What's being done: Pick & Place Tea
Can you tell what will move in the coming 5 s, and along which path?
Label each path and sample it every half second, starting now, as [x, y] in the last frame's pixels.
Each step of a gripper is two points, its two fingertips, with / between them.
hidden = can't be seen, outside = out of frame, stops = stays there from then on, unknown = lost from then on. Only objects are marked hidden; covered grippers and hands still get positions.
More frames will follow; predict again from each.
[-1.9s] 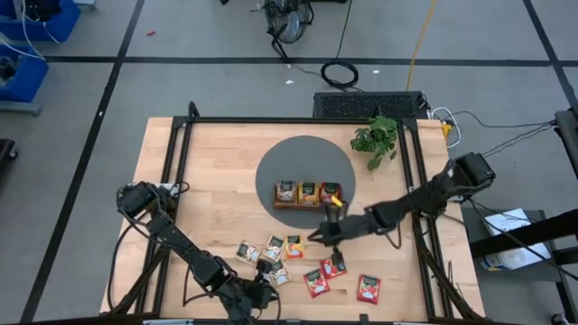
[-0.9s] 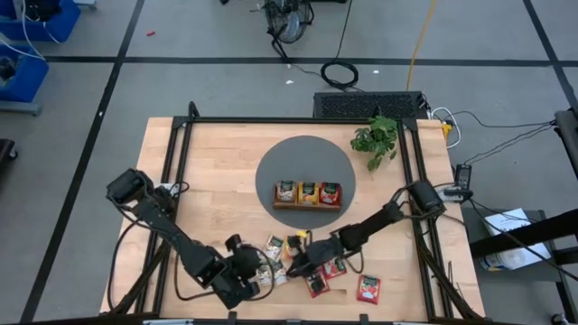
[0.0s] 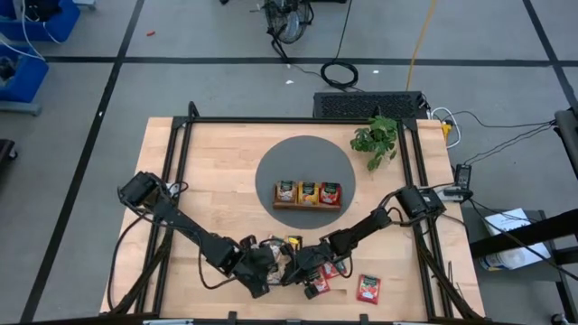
white and green tea packet: [278, 273] [277, 273] [278, 272] hidden hidden hidden hidden [283, 272] [288, 267] [295, 261] [297, 258]
robot's left gripper: [268, 266]/[269, 270] [260, 256]/[263, 264] [261, 259]/[267, 274] [263, 269]/[269, 280] [267, 269]/[268, 273] [267, 266]/[267, 267] [271, 265]/[271, 266] [277, 273]/[277, 274] [279, 272]/[279, 273] [285, 265]/[285, 265] [288, 265]/[288, 265]
robot's right gripper: [285, 278]/[285, 278] [286, 277]/[286, 277] [290, 277]/[290, 277] [288, 274]/[288, 274] [286, 271]/[286, 271] [281, 276]/[281, 276] [301, 275]/[298, 269] [296, 271]/[292, 260] [290, 268]/[287, 256] [292, 269]/[288, 259] [291, 264]/[290, 263]

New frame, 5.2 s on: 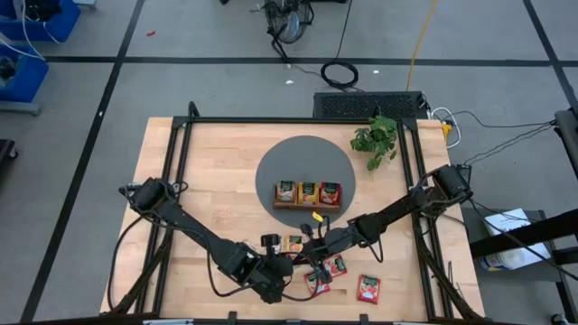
white and green tea packet: [297, 258] [291, 258] [289, 255] [296, 247] [303, 240] [299, 232] [299, 233] [297, 219] [289, 191] stops
robot's left gripper: [288, 264]/[288, 265] [272, 267]/[272, 275] [268, 280]/[268, 282] [284, 286]/[284, 287] [275, 273]/[275, 274] [278, 256]/[278, 257] [273, 264]/[273, 265] [273, 259]/[272, 261] [267, 261]/[266, 262] stops
robot's right gripper: [290, 264]/[290, 264] [292, 263]/[292, 263] [292, 256]/[292, 256] [302, 246]/[302, 246] [306, 237]/[306, 237] [302, 229]/[302, 229] [303, 231]/[303, 231] [300, 217]/[300, 217] [286, 189]/[286, 189] [287, 184]/[287, 184] [286, 189]/[286, 189]

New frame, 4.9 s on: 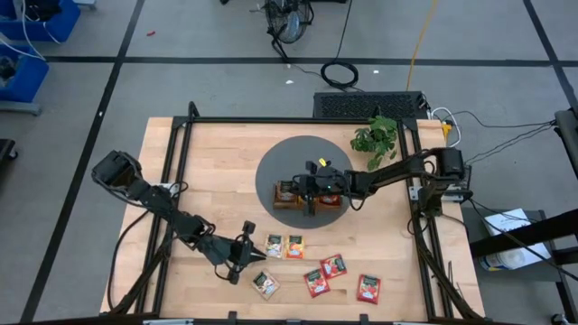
robot's left gripper: [267, 257]/[267, 259] [267, 258]/[267, 259] [268, 254]/[267, 257] [268, 254]/[267, 257] [271, 248]/[270, 251] [276, 234]/[276, 236] [278, 225]/[279, 227] [281, 229]/[281, 232] [277, 254]/[276, 257] [286, 270]/[285, 272] [311, 306]/[309, 309]
robot's right gripper: [286, 189]/[286, 189] [288, 190]/[288, 190] [289, 190]/[289, 190] [285, 192]/[286, 187] [288, 197]/[288, 197] [293, 230]/[293, 230] [301, 228]/[301, 228] [303, 210]/[303, 210] [341, 230]/[341, 230] [354, 259]/[354, 259] [356, 284]/[356, 284]

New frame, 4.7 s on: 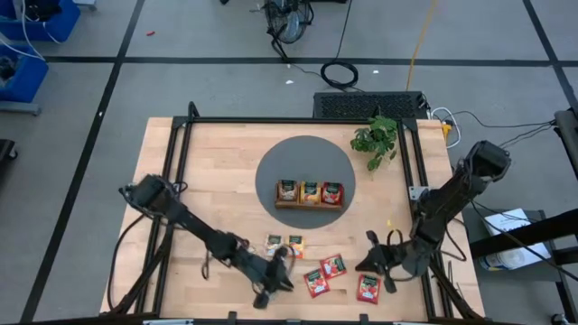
robot's left gripper: [294, 289]/[293, 292] [314, 304]/[313, 307] [315, 295]/[314, 298] [321, 278]/[321, 281] [324, 272]/[324, 275] [327, 272]/[327, 275] stops
robot's right gripper: [355, 271]/[355, 271] [355, 285]/[355, 285] [349, 273]/[348, 271] [344, 276]/[344, 265] [338, 270]/[339, 261] [340, 262]/[342, 252] [347, 269]/[351, 261] [344, 273]/[348, 265] [341, 274]/[346, 266] [341, 273]/[345, 265] [342, 267]/[346, 259]

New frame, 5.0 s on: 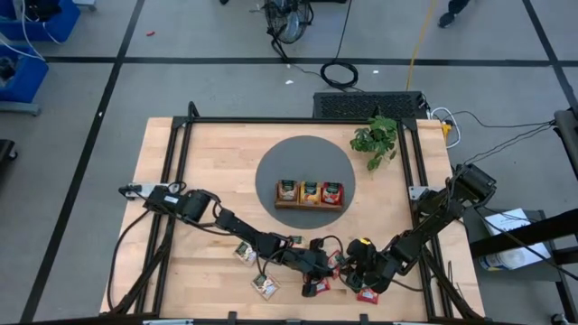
red tea packet: [337, 262] [337, 261] [336, 259] [333, 261] [331, 262] [331, 263] [329, 235] [325, 188] [321, 187] [324, 189] [329, 191]
robot's left gripper: [330, 273]/[330, 276] [331, 270]/[331, 273] [330, 270]/[330, 273] [328, 279]/[328, 282] [298, 300]/[296, 302] [289, 307]/[287, 309] [291, 301]/[290, 304] stops
robot's right gripper: [342, 267]/[346, 259] [344, 267]/[348, 260] [339, 262]/[339, 261] [338, 265]/[338, 265] [339, 267]/[339, 267] [336, 263]/[336, 263] [336, 241]/[336, 241] [336, 197]/[336, 197] [336, 195]/[336, 195] stops

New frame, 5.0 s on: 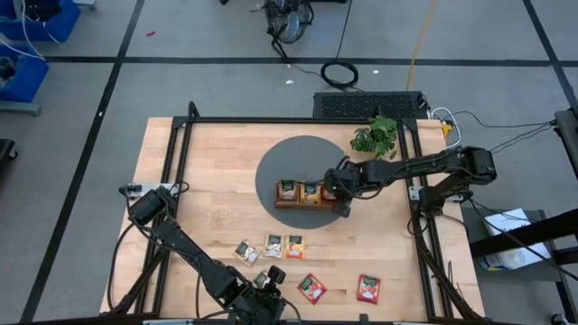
yellow and orange tea packet: [294, 246] [294, 246] [294, 246] [294, 246] [295, 246] [299, 246] [301, 245] [303, 244] stops
robot's left gripper: [288, 302]/[287, 304] [288, 297]/[287, 299] [287, 280]/[287, 282] [294, 263]/[294, 265] [291, 253]/[291, 256] [293, 253]/[293, 255] [293, 251]/[293, 253] [294, 251]/[294, 253] [297, 250]/[297, 252] [304, 249]/[304, 251] [301, 258]/[301, 260]
robot's right gripper: [335, 192]/[335, 192] [333, 196]/[335, 191] [326, 208]/[326, 205] [309, 246]/[309, 246] [305, 249]/[305, 247] [304, 246]/[305, 241] [307, 241]/[308, 236] [309, 241]/[311, 236] [309, 241]/[311, 235] [309, 239]/[311, 233] [306, 246]/[306, 246]

